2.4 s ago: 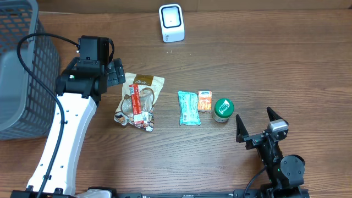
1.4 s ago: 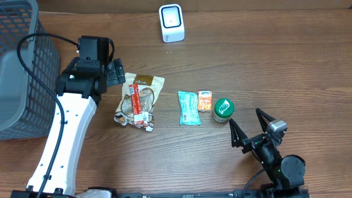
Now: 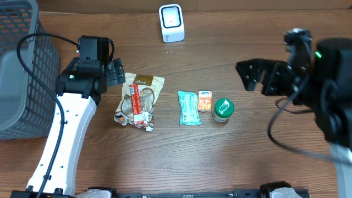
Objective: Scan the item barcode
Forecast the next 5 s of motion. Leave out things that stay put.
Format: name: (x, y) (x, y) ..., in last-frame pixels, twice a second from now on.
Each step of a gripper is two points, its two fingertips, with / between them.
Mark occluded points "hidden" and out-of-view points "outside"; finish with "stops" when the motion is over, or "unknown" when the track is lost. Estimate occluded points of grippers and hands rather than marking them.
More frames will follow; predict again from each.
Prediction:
robot's right gripper: (236, 68)/(266, 68) (223, 80)/(231, 81) (197, 101)/(199, 101) (195, 108)/(199, 108) (190, 117)/(197, 118) (179, 117)/(188, 118) (180, 115)/(192, 116) (188, 102)/(201, 105) (183, 106)/(196, 108) (178, 109)/(191, 110) (183, 108)/(197, 110)

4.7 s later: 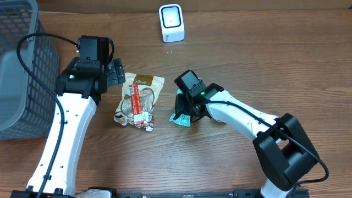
robot's right gripper: (178, 108)/(191, 110) (184, 103)/(199, 105) (183, 112)/(197, 114) (161, 121)/(174, 123) (170, 103)/(184, 104) (185, 106)/(199, 109) (187, 110)/(198, 112) (185, 111)/(195, 113) (184, 113)/(192, 115) (187, 110)/(195, 113) (187, 110)/(194, 113)

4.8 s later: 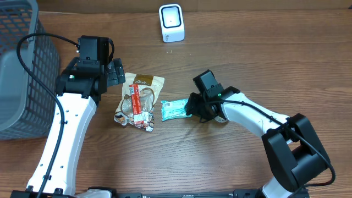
teal snack packet: (177, 109) (178, 109) (178, 109) (174, 111) (173, 111) (172, 106) (171, 83) (171, 59) hidden hidden hidden
robot's right gripper: (186, 109)/(195, 112) (190, 111)/(191, 112) (189, 111)/(191, 112) (185, 114)/(193, 116) (180, 114)/(190, 117) (178, 116)/(186, 119) (182, 116)/(183, 116) (185, 63)/(186, 62) outside outside outside

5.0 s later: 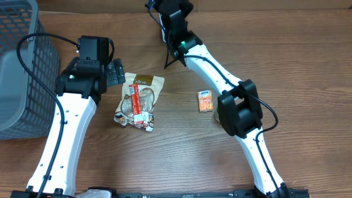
teal snack packet: hidden (177, 9) (173, 12) hidden hidden (272, 76) (266, 95) stops
robot's right gripper: outside (182, 13)/(183, 12) (177, 16)/(178, 15) outside (283, 37)/(284, 37) (280, 80)/(280, 80) (267, 84)/(283, 99) (253, 82)/(274, 96) (222, 92)/(246, 100) (218, 96)/(242, 104) (216, 107)/(238, 114)

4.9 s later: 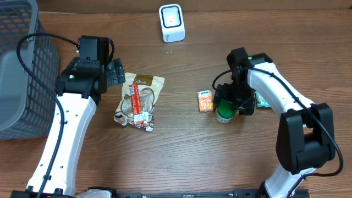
white jar with green lid: (225, 111) (225, 111) (226, 112) (226, 113) (226, 114) (226, 114) (226, 114) (225, 113) (221, 113) (212, 113) (205, 114)
robot's right gripper: (216, 107)/(239, 114) (216, 108)/(236, 115) (218, 108)/(233, 114) (219, 110)/(234, 117) (217, 109)/(237, 119) (217, 111)/(239, 121) (212, 112)/(235, 120) (213, 113)/(235, 121) (216, 115)/(232, 121) (209, 112)/(225, 118) (188, 112)/(201, 121)

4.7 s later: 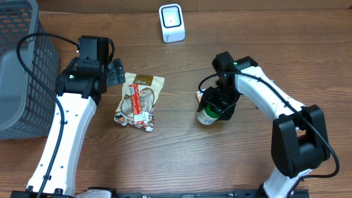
white jar with green lid: (209, 113) (202, 115) (194, 116) (192, 116) (192, 116) (191, 116) (191, 97) (191, 74) (191, 51) hidden hidden
robot's right gripper: (199, 112)/(214, 120) (184, 111)/(196, 122) (182, 114)/(195, 126) (181, 114)/(193, 127) (181, 113)/(193, 127) (180, 112)/(191, 127) (185, 107)/(197, 118) (183, 90)/(196, 99) (181, 50)/(196, 56) (172, 25)/(189, 25) (172, 39)/(187, 36)

